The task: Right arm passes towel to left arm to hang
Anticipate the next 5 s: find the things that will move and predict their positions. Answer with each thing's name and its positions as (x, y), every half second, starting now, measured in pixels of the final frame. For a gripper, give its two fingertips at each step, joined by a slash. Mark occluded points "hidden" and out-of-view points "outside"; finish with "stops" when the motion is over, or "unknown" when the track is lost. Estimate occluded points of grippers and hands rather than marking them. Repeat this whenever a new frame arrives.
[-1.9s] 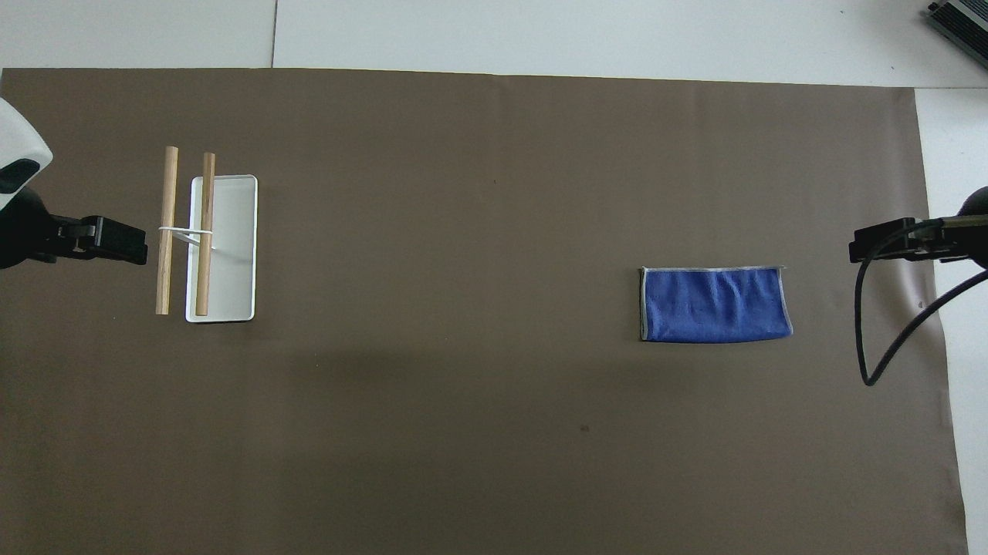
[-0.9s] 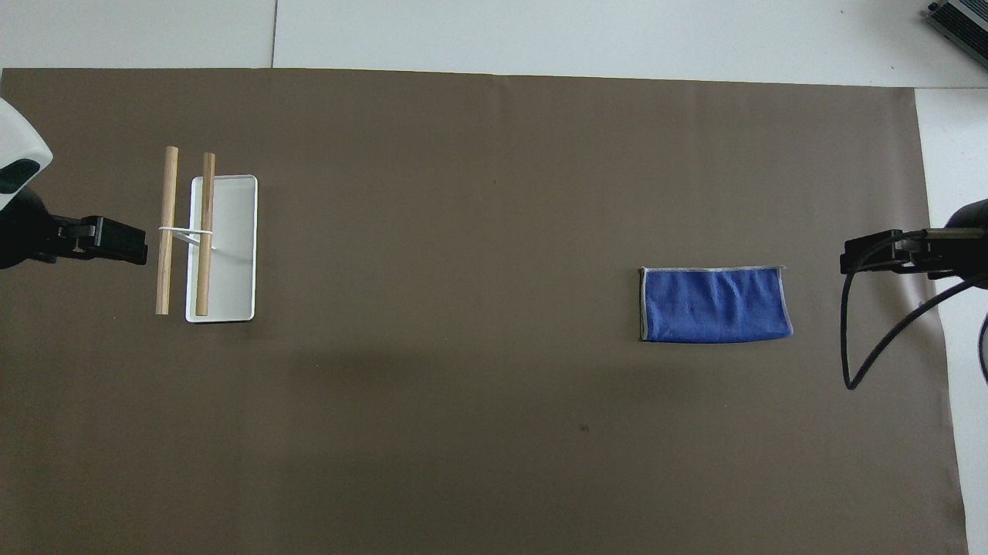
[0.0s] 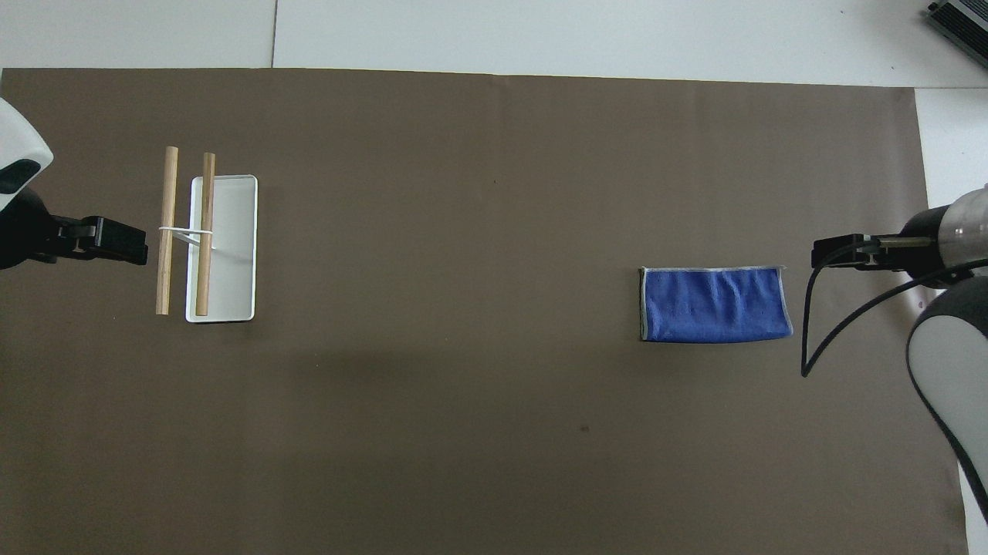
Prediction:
blue towel: (715, 304) (715, 304) (715, 304) (715, 304) (715, 304) (713, 303) (712, 292) (709, 253) (676, 214) (639, 202) (450, 220)
robot's left gripper: (136, 252)/(51, 251) (138, 257)/(53, 256) (137, 260)/(52, 258) (138, 260)/(53, 259) (139, 261)/(54, 260) (139, 261)/(54, 261) (140, 256)/(55, 260) (142, 259)/(57, 263) (146, 258)/(63, 270) (171, 202)/(115, 254) (183, 156)/(167, 230)
robot's right gripper: (859, 262)/(789, 260) (790, 282)/(733, 283) (767, 295)/(714, 297) (758, 298)/(707, 300) (746, 300)/(696, 305) (744, 299)/(708, 303) (726, 288)/(724, 288) (732, 243)/(729, 243) (688, 198)/(686, 196) (612, 174)/(611, 171) (465, 194)/(465, 192)

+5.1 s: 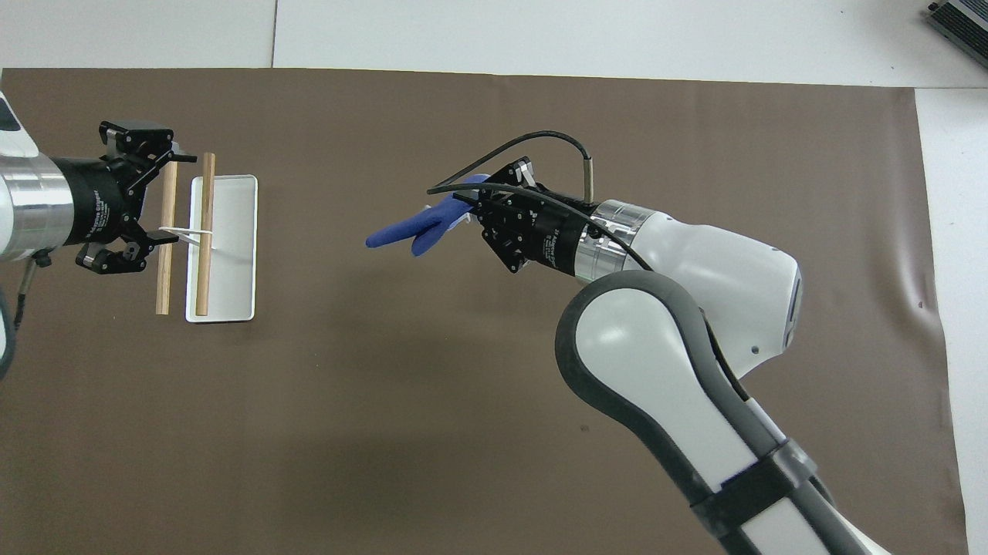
blue towel: (428, 222) (382, 214) (351, 189) (352, 182) (353, 186) (356, 195) (362, 196) (384, 189) (399, 181) (392, 193) (389, 199)
robot's left gripper: (186, 154)/(172, 228) (221, 152)/(225, 226) (256, 143)/(267, 215) (249, 121)/(268, 196) (242, 102)/(270, 177) (258, 102)/(292, 176) (281, 107)/(313, 180) (282, 133)/(307, 203) (275, 140)/(298, 210) (293, 138)/(321, 207) (314, 149)/(342, 217)
robot's right gripper: (458, 198)/(457, 195) (419, 201)/(419, 198) (396, 171)/(397, 168) (396, 169)/(397, 166) (396, 169)/(397, 166) (396, 172)/(397, 169) (387, 183)/(388, 180) (406, 175)/(408, 172) (427, 162)/(428, 159) (410, 175)/(412, 172) (406, 179)/(407, 176)

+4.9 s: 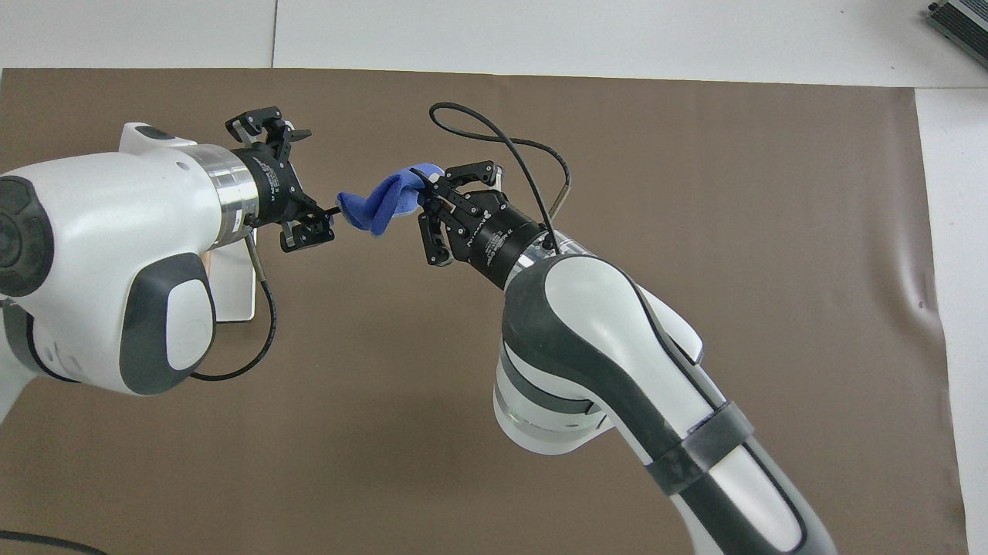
blue towel: (389, 199) (390, 202) (387, 198) (380, 201) (383, 202) (380, 205) (380, 205) (379, 202) (372, 200) (297, 194) (269, 187)
robot's left gripper: (307, 141)/(336, 210) (318, 175)/(340, 241) (318, 184)/(337, 251) (297, 151)/(326, 220) (303, 152)/(333, 217) (320, 175)/(345, 239) (339, 193)/(359, 256) (344, 211)/(346, 223) (336, 195)/(337, 197) (252, 149)/(252, 151) (176, 133)/(176, 134)
robot's right gripper: (406, 179)/(408, 176) (410, 174)/(411, 172) (405, 176)/(406, 173) (398, 181)/(399, 178) (398, 183)/(399, 181) (396, 185)/(397, 182) (393, 187)/(394, 184) (394, 187)/(394, 184) (411, 195)/(420, 168) (484, 197)/(478, 142) (563, 159)/(532, 122)

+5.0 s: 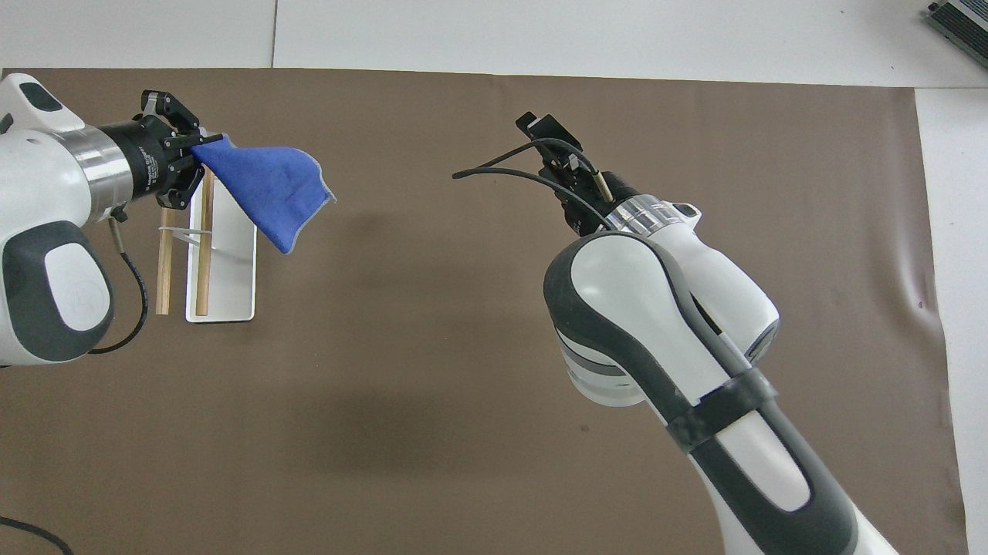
blue towel: (273, 187) (206, 190) (156, 194) (174, 204) (181, 206) (188, 206) (191, 208) (191, 213) (193, 213) stops
robot's left gripper: (180, 133)/(180, 134) (125, 139)/(124, 141) (60, 156)/(60, 158) (87, 194)/(87, 195) (107, 216)/(107, 217) (143, 214)/(142, 215) (128, 224)/(128, 226) (132, 223)/(126, 238) (97, 180)/(70, 229) (72, 177)/(17, 218) (61, 226)/outside
robot's right gripper: (561, 160)/(531, 121) (642, 148)/(594, 136) (734, 155)/(678, 160) (837, 178)/(766, 177) (976, 216)/(893, 200) outside/(924, 244) outside/(920, 267) outside/(913, 268) stops

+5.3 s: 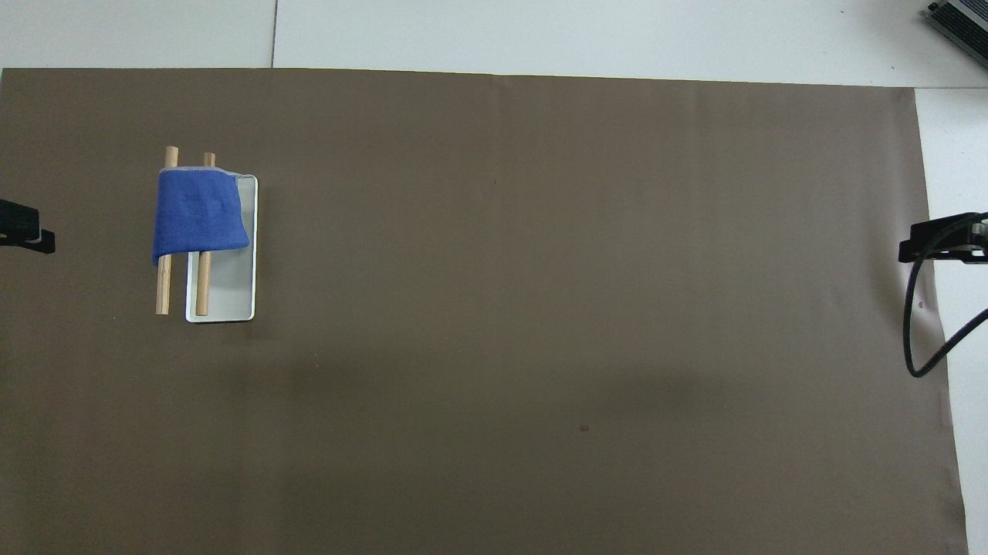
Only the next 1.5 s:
robot's left gripper: (41, 241)/outside (45, 244)/outside (55, 239)/outside (59, 217)/outside

